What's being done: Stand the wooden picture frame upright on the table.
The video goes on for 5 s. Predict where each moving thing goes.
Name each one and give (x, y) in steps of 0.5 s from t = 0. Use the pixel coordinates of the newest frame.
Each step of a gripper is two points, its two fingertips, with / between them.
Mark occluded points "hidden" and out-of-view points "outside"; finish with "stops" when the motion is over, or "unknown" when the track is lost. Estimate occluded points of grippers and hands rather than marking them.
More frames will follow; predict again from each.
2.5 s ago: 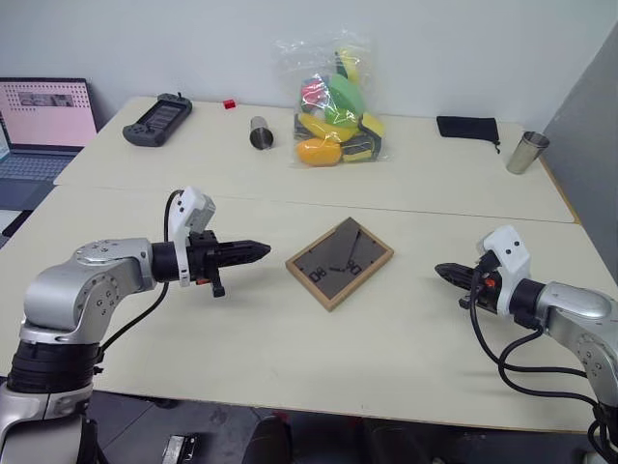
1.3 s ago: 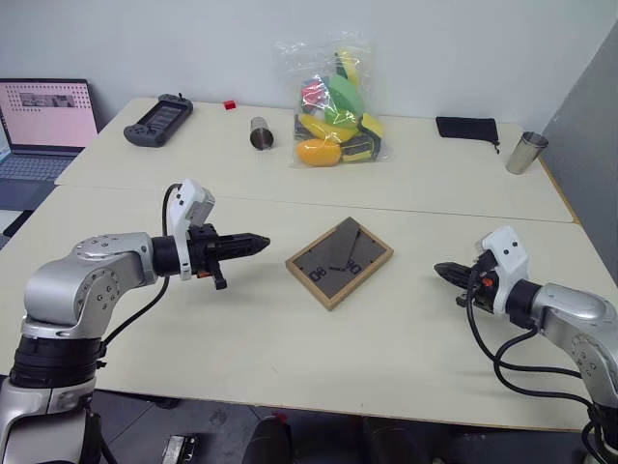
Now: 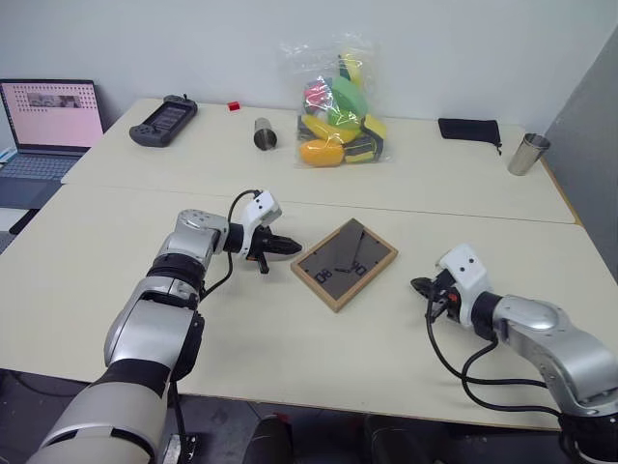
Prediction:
left gripper: (302, 246)/(302, 248) (308, 246)/(308, 247) (307, 252)/(307, 254) (288, 246)/(288, 248) (305, 268)/(305, 270) (295, 257)/(295, 259) (290, 252)/(288, 254) (300, 255)/(297, 257) (312, 247)/(298, 260) (323, 259)/(311, 271) (323, 267)/(313, 280)
right gripper: (410, 282)/(411, 280) (384, 260)/(385, 258) (373, 257)/(374, 255) (370, 257)/(371, 255) (365, 246)/(366, 244) (368, 247)/(369, 246) (395, 263)/(396, 261) (396, 266)/(397, 264) (396, 266)/(397, 264) (390, 256)/(391, 254) (384, 254)/(385, 252)

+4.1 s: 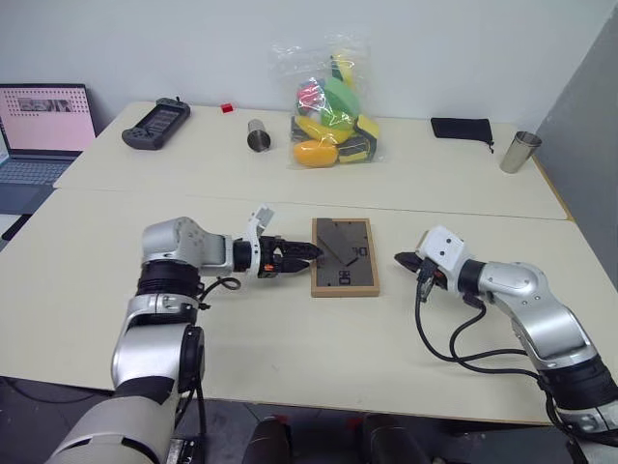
wooden picture frame: (344, 256) (345, 256) (347, 256) (345, 256) (344, 256) (345, 256) (347, 256) (347, 256) (339, 255) (332, 249) (335, 249)
left gripper: (323, 252)/(310, 264) (323, 261)/(311, 273) (323, 269)/(313, 282) (324, 269)/(313, 281) (320, 271)/(307, 283) (319, 271)/(307, 283) (326, 268)/(313, 280) (329, 266)/(316, 277) (329, 266)/(315, 277) (332, 266)/(318, 276) (326, 263)/(320, 271)
right gripper: (394, 257)/(395, 255) (389, 255)/(390, 253) (383, 253)/(384, 251) (373, 256)/(374, 255) (365, 262)/(366, 260) (363, 264)/(364, 262) (354, 261)/(355, 259) (369, 264)/(370, 262) (371, 276)/(372, 274) (360, 277)/(361, 275) (362, 281)/(363, 279)

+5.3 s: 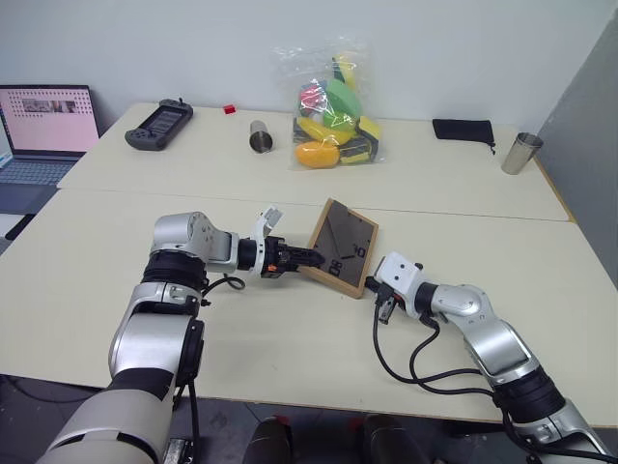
wooden picture frame: (340, 246) (342, 248) (344, 246) (341, 237) (341, 237) (342, 238) (338, 232) (342, 228) (343, 226) (334, 208) (338, 202)
left gripper: (324, 259)/(320, 266) (325, 263)/(321, 269) (318, 266)/(314, 271) (312, 256)/(308, 261) (312, 256)/(308, 261) (312, 257)/(308, 262) (310, 254)/(306, 259) (314, 241)/(310, 246) (315, 235)/(311, 240) (305, 218)/(302, 223) (308, 212)/(305, 218)
right gripper: (364, 281)/(365, 279) (366, 281)/(367, 279) (392, 239)/(393, 237) (376, 223)/(378, 221) (357, 214)/(361, 205) (352, 218)/(360, 204) (344, 215)/(355, 202) (355, 223)/(369, 209) (370, 241)/(381, 222) (393, 225)/(400, 204) (398, 209)/(404, 191)

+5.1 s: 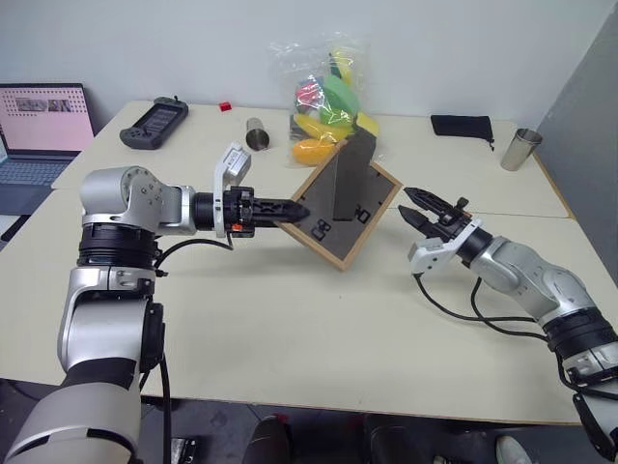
wooden picture frame: (340, 201) (340, 195) (348, 195) (349, 201) (349, 199) (347, 199) (344, 202) (351, 173) (364, 165) (373, 184) (381, 204)
left gripper: (310, 212)/(306, 218) (311, 207)/(307, 213) (318, 208)/(314, 214) (320, 212)/(316, 218) (319, 210)/(315, 216) (318, 209)/(313, 216) (319, 205)/(309, 216) (294, 185)/(281, 184) (294, 190)/(276, 184) (300, 193)/(279, 189) (306, 197)/(283, 193)
right gripper: (398, 206)/(404, 188) (387, 197)/(394, 178) (380, 198)/(383, 179) (380, 197)/(381, 179) (381, 194)/(381, 175) (380, 193)/(380, 175) (380, 196)/(379, 182) (382, 186)/(389, 171) (375, 198)/(385, 186) (370, 219)/(381, 210) (365, 241)/(377, 235)

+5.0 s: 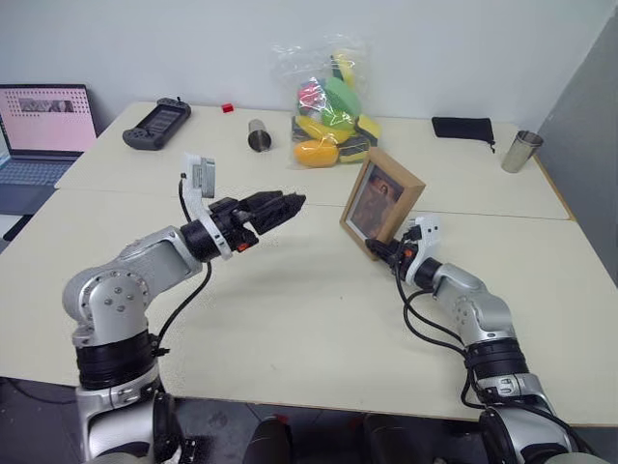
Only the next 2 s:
left gripper: (306, 197)/(283, 193) (306, 257)/(289, 228) (306, 259)/(290, 226) (309, 255)/(293, 224) (311, 245)/(289, 220)
right gripper: (365, 241)/(377, 235) (363, 243)/(378, 236) (361, 251)/(385, 237) (367, 256)/(394, 243) (401, 270)/(424, 260)

